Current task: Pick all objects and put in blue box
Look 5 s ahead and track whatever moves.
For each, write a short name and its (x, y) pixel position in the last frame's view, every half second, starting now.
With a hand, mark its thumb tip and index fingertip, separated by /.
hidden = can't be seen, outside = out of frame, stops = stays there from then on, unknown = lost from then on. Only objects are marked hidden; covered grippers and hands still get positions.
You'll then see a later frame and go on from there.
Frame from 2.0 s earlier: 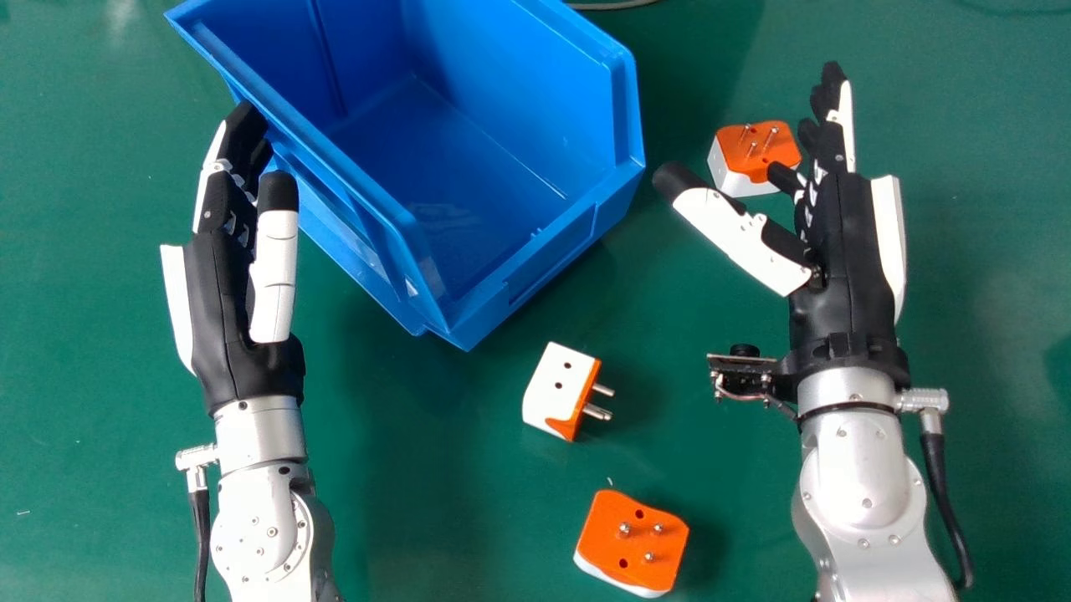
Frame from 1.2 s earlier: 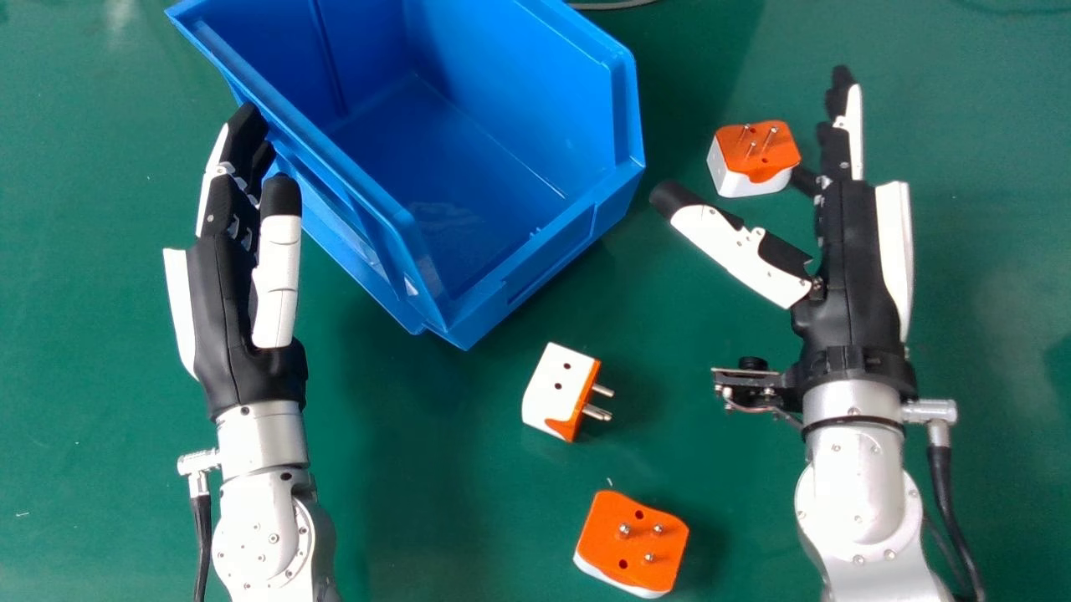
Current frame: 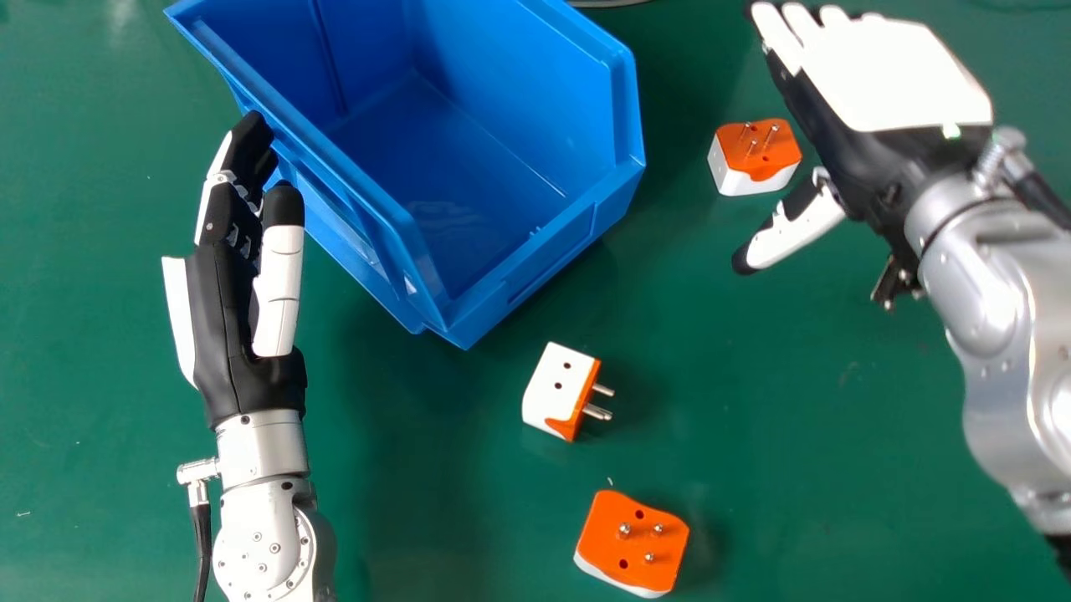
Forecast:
right robot hand: (743, 263)/(755, 8) (776, 254)/(747, 30) (810, 245)/(739, 52) (843, 236)/(731, 74) (834, 232)/(713, 79) (829, 219)/(710, 68) (820, 218)/(710, 81) (810, 220)/(710, 100) (797, 218)/(710, 116) (771, 196)/(710, 119) (768, 190)/(721, 126)

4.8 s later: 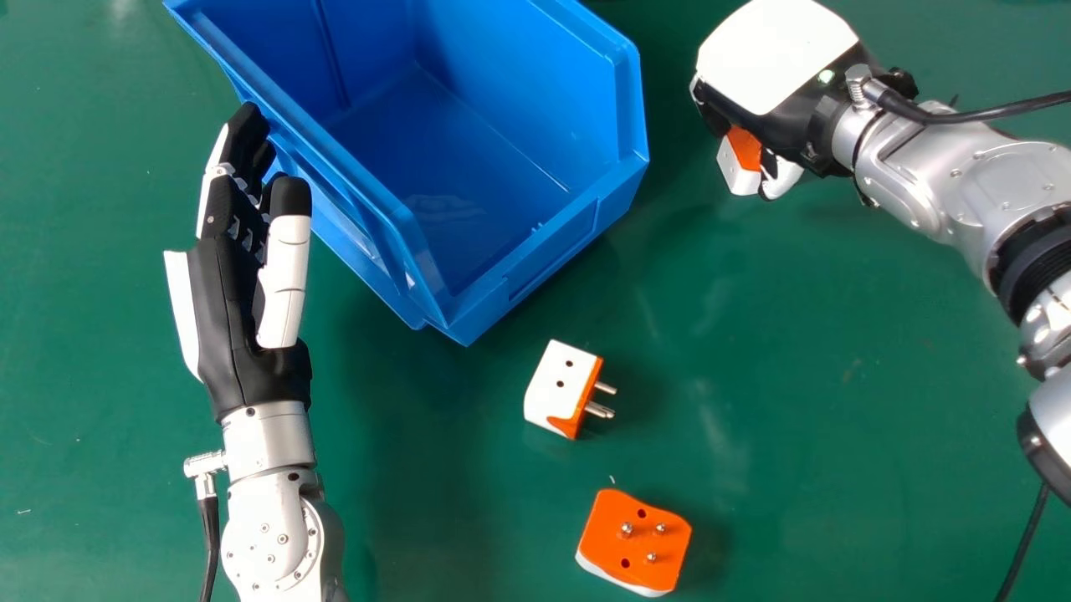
right robot hand: (766, 192)/(716, 124) (770, 187)/(728, 129) (795, 175)/(749, 115) (852, 194)/(774, 105) (873, 212)/(766, 64) (870, 221)/(760, 58) (840, 239)/(735, 77) (833, 252)/(730, 89) (833, 263)/(733, 99) (833, 274)/(736, 110) (833, 276)/(735, 112)

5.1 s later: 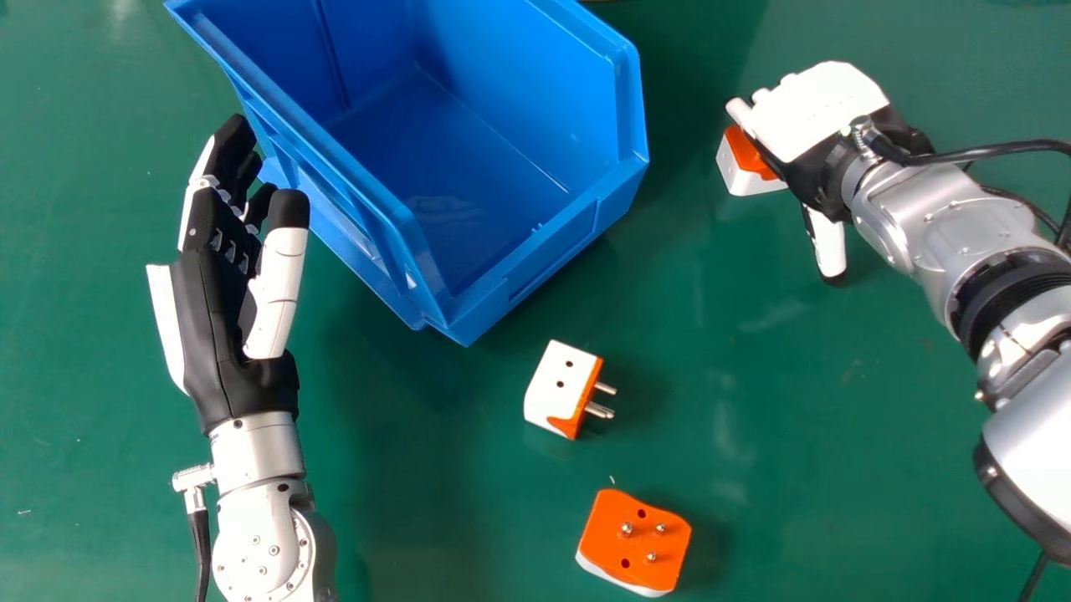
white and orange plug adapter: (763, 157) (758, 162) (755, 169) (764, 188) (761, 204) (765, 216) (763, 222) (763, 222) (763, 222) (764, 221) (759, 210)
right robot hand: (833, 276)/(735, 112) (820, 284)/(731, 117) (806, 277)/(726, 131) (807, 280)/(729, 156) (802, 280)/(724, 173) (800, 276)/(728, 181) (793, 271)/(733, 182) (793, 271)/(735, 182) (793, 270)/(738, 182) (795, 265)/(745, 180) (787, 252)/(746, 171)

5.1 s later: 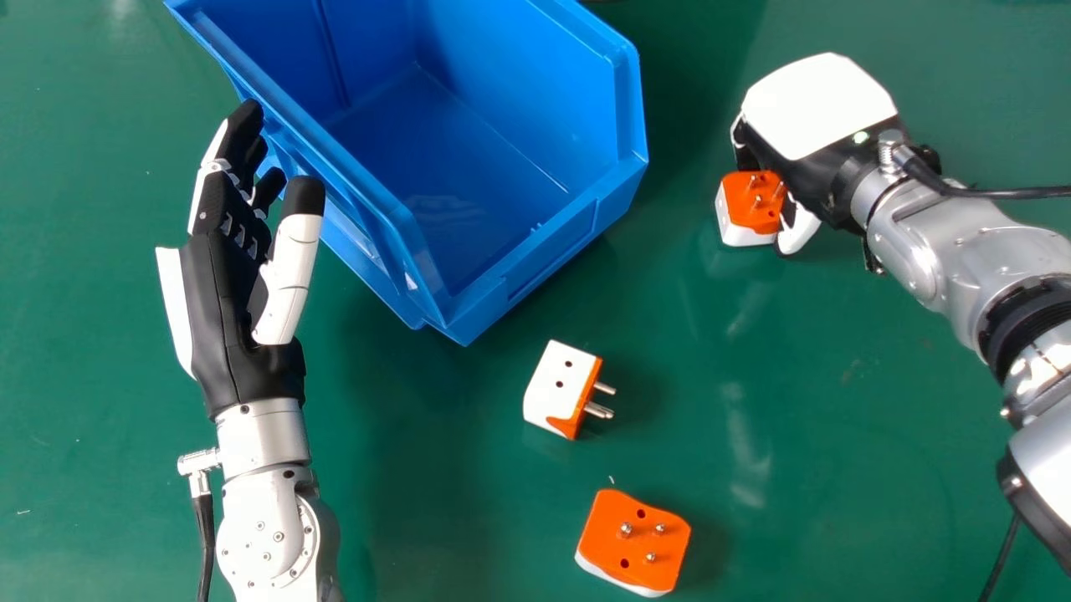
white and orange plug adapter: (758, 207) (757, 205) (756, 202) (754, 196) (749, 179) (729, 145) (710, 142) (703, 105) (688, 95) (676, 77) (664, 70)
right robot hand: (785, 249)/(746, 169) (783, 246)/(748, 166) (781, 243)/(750, 164) (776, 237)/(750, 157) (767, 221)/(744, 140) (742, 191)/(727, 102) (724, 188)/(714, 91) (716, 153)/(705, 50) (696, 144)/(678, 37) (679, 129)/(664, 13) (668, 125)/(656, 10)

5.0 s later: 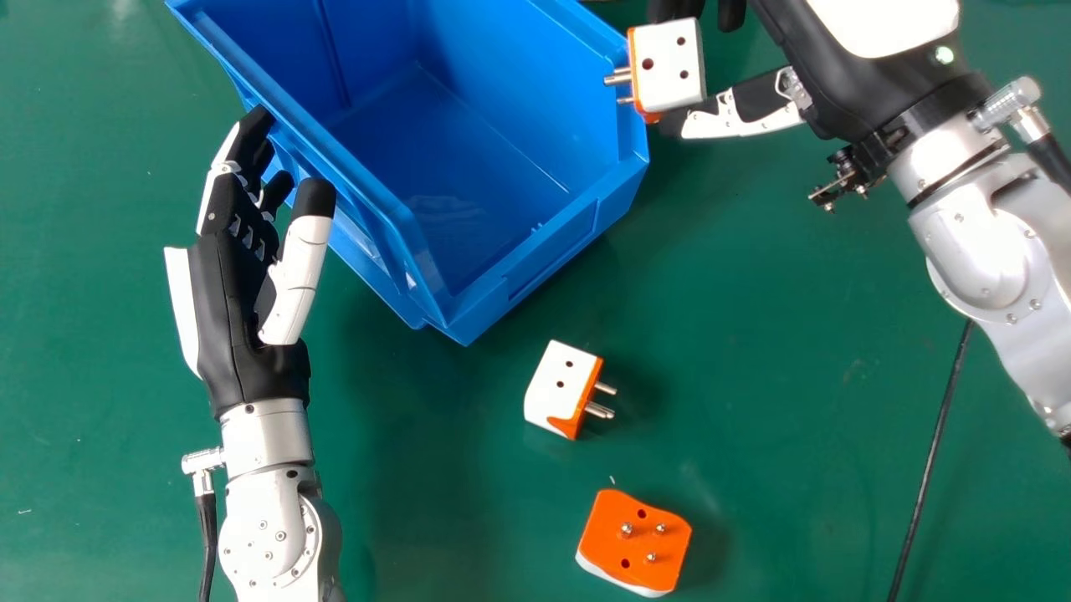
white and orange plug adapter: (664, 70) (627, 74) (587, 69) (548, 79) (510, 103) (497, 131) (523, 166) (524, 187) (516, 191) stops
blue plastic bin: (427, 142) (427, 142) (427, 142) (427, 142) (427, 142) (431, 140) (442, 133) stops
left robot hand: (316, 186)/(263, 114) (316, 186)/(263, 114) (318, 186)/(263, 115) (321, 185)/(265, 115) (322, 184)/(268, 114) (326, 185)/(272, 113) (333, 187)/(280, 112) (335, 190)/(282, 115) (332, 198)/(279, 121) (326, 207)/(274, 129) (323, 204)/(274, 124)
right robot hand: (668, 125)/(656, 10) (629, 131)/(614, 10) (588, 128)/(568, 6) (550, 135)/(523, 18) (516, 153)/(481, 43) (503, 169)/(455, 57) (521, 183)/(454, 52) (504, 188)/(456, 20) (521, 247)/(549, 18) (579, 348)/(701, 47) (576, 478)/(609, 239)

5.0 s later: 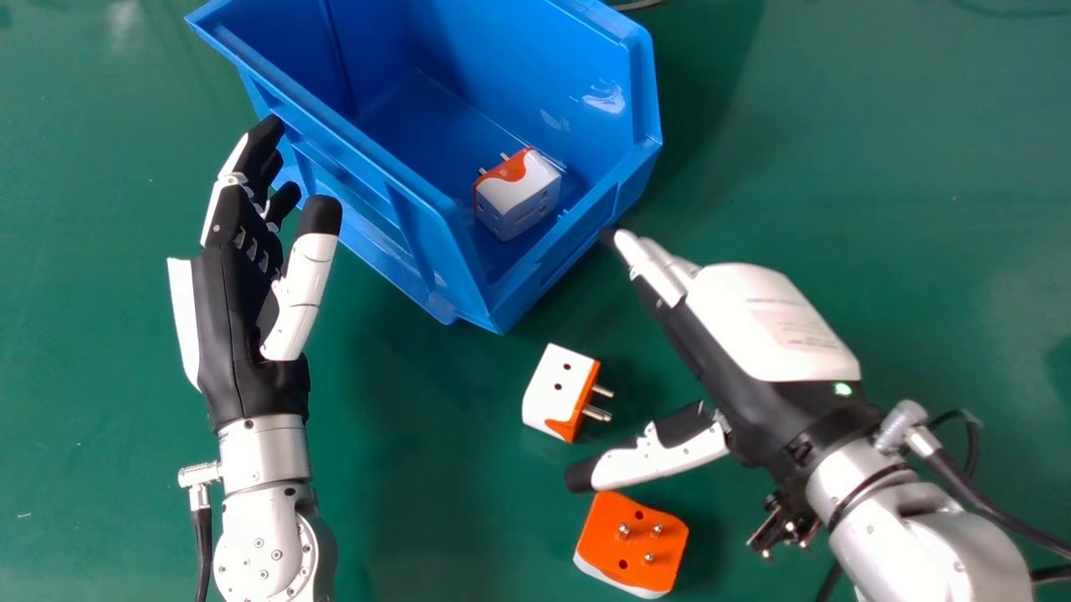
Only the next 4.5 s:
white and orange plug adapter: (564, 391) (564, 391) (564, 391) (563, 391) (558, 391) (557, 391) (556, 394) (553, 398) (562, 386) (586, 355)
right robot hand: (576, 478)/(609, 239) (542, 482)/(556, 303) (532, 480)/(544, 307) (523, 478)/(535, 311) (518, 478)/(533, 310) (517, 470)/(531, 309) (529, 474)/(518, 333) (522, 472)/(512, 360) (526, 459)/(523, 357) (546, 426)/(546, 326)

